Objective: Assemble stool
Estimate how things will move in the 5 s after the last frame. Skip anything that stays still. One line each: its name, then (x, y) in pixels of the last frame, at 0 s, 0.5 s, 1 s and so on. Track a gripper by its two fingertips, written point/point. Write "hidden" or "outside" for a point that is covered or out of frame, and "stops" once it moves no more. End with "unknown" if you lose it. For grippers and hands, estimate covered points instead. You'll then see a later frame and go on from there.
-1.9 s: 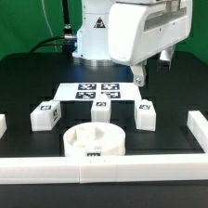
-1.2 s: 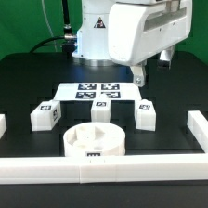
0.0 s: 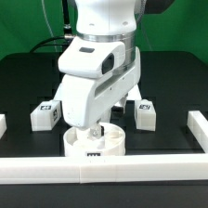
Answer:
round white stool seat: (95, 142) (95, 142) (95, 141) (95, 141) (120, 142) (146, 143) (169, 143) (175, 143) (174, 143) stops
gripper: (98, 135)/(116, 118) (100, 138)/(114, 123) (107, 132)/(109, 129) (107, 131)/(108, 130) (128, 131)/(128, 130) (157, 135)/(157, 134) (177, 134)/(178, 133) (184, 134)/(185, 133) (174, 141)/(184, 127) (165, 111)/(180, 96) (134, 110)/(153, 95)

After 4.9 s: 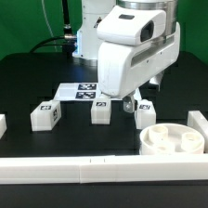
gripper: (132, 109)/(151, 95) (126, 113)/(151, 101) (123, 112)/(156, 105) (128, 111)/(165, 109) (126, 112)/(162, 109) (126, 110)/(161, 108) (125, 111)/(159, 109) (129, 117)/(157, 114) (136, 118)/(153, 116) (139, 89)/(156, 86) (143, 98)/(162, 95)

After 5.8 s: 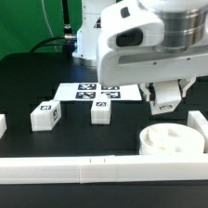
white stool leg with tags: (165, 97) (178, 97) (188, 97) (193, 99) (199, 100) (201, 102) (199, 107) (197, 111) (197, 115) (199, 118) (199, 118)
gripper: (154, 99)/(175, 96) (162, 91)/(183, 88) (177, 93)/(197, 90) (185, 95)/(204, 92) (189, 94)/(206, 92) (196, 97)/outside (190, 102)/(206, 99) (186, 108)/(202, 105) (192, 111)/(206, 108) (188, 109)/outside (189, 96)/outside

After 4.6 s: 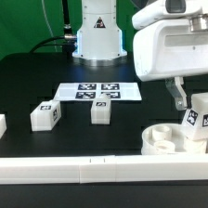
round white stool seat: (175, 143) (175, 143) (175, 143) (175, 143) (174, 143) (173, 143) (168, 143) stops
white stool leg with tags: (200, 119) (199, 118) (199, 118) (199, 118) (199, 118) (198, 118) (193, 118) stops
gripper: (189, 107)/outside (189, 97)/outside (189, 99)/outside (194, 99)/outside (193, 103)/outside (206, 105)/outside outside/(201, 93) outside/(202, 91) outside/(197, 86) (201, 108)/(189, 96) (200, 116)/(190, 102)

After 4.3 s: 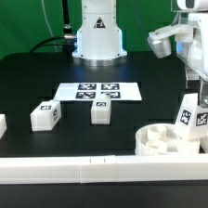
round white stool seat: (168, 143) (168, 142) (169, 142) (170, 142) (171, 142) (173, 142) (175, 142) stops
white stool leg with tags: (193, 118) (194, 118) (195, 118) (196, 118) (196, 119) (197, 119) (198, 120) (197, 120) (193, 120) (192, 119) (190, 119)
gripper: (204, 104)/(193, 93) (199, 116)/(188, 102) (197, 112)/(192, 105) (196, 113)/(192, 105) (189, 113)/(197, 107) (187, 113)/(202, 107) (187, 112)/outside (187, 110)/outside (190, 108)/outside (194, 107)/(206, 114) (197, 107)/(205, 114)

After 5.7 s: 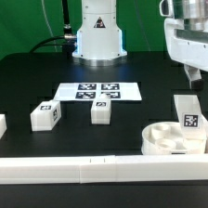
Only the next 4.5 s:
round white stool seat: (174, 141) (174, 141) (174, 141) (174, 141) (174, 141) (172, 142) (169, 142) stops
white stool leg with tags: (190, 119) (190, 119) (190, 119) (190, 119) (190, 119) (188, 119) (185, 119) stops
gripper: (198, 92)/outside (196, 87)/outside (190, 95)/outside (190, 99)/outside (187, 105)/outside (190, 111)/(194, 97) (195, 110)/(191, 96) (197, 100)/(193, 88) (188, 113)/(186, 98) (188, 112)/(188, 104)

